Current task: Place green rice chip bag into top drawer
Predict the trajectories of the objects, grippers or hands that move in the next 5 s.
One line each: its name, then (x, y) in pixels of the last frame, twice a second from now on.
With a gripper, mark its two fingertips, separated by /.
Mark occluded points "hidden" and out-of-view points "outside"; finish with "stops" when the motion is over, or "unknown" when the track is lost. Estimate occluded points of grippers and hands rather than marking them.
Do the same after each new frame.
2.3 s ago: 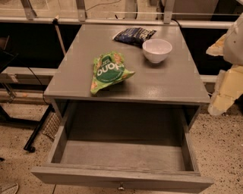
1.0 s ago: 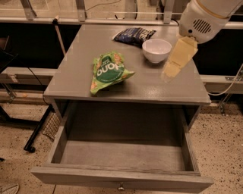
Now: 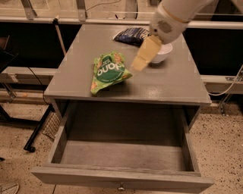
green rice chip bag: (110, 72) (110, 72) (110, 72) (110, 72) (110, 72) (106, 74) (104, 75) (110, 73) (119, 75) (120, 76) (125, 80)
robot gripper: (134, 73)/(153, 39) (111, 71)/(139, 44) (92, 70)/(129, 49) (86, 72)/(125, 54) (84, 75)/(123, 58) (95, 77)/(117, 67) (102, 78)/(114, 70) (109, 72)/(116, 68) (122, 71)/(127, 68) (123, 72)/(128, 68) (126, 75)/(131, 71)

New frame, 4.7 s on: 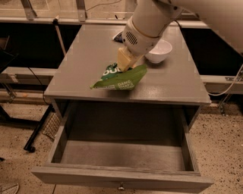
green rice chip bag: (121, 76) (125, 84) (126, 99) (118, 111) (109, 123) (103, 130) (104, 129) (107, 129) (111, 129) (115, 129) (120, 130)
robot gripper: (123, 72)/(128, 69) (127, 79)/(132, 76) (128, 93)/(134, 89) (119, 104)/(124, 101) (109, 115)/(115, 112) (103, 123)/(109, 119) (104, 122)/(110, 119) (107, 122)/(112, 119) (111, 123)/(116, 120) (116, 124)/(121, 121) (120, 126)/(125, 123)

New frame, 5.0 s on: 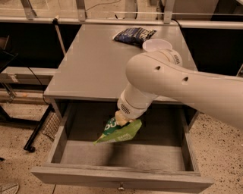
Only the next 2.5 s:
green rice chip bag: (120, 130) (123, 134) (124, 137) (125, 140) (124, 144) (124, 149)
robot gripper: (120, 126)/(125, 123) (124, 130)/(129, 127) (125, 132)/(130, 129) (124, 135)/(132, 130) (117, 138)/(135, 129) (110, 142)/(139, 127)

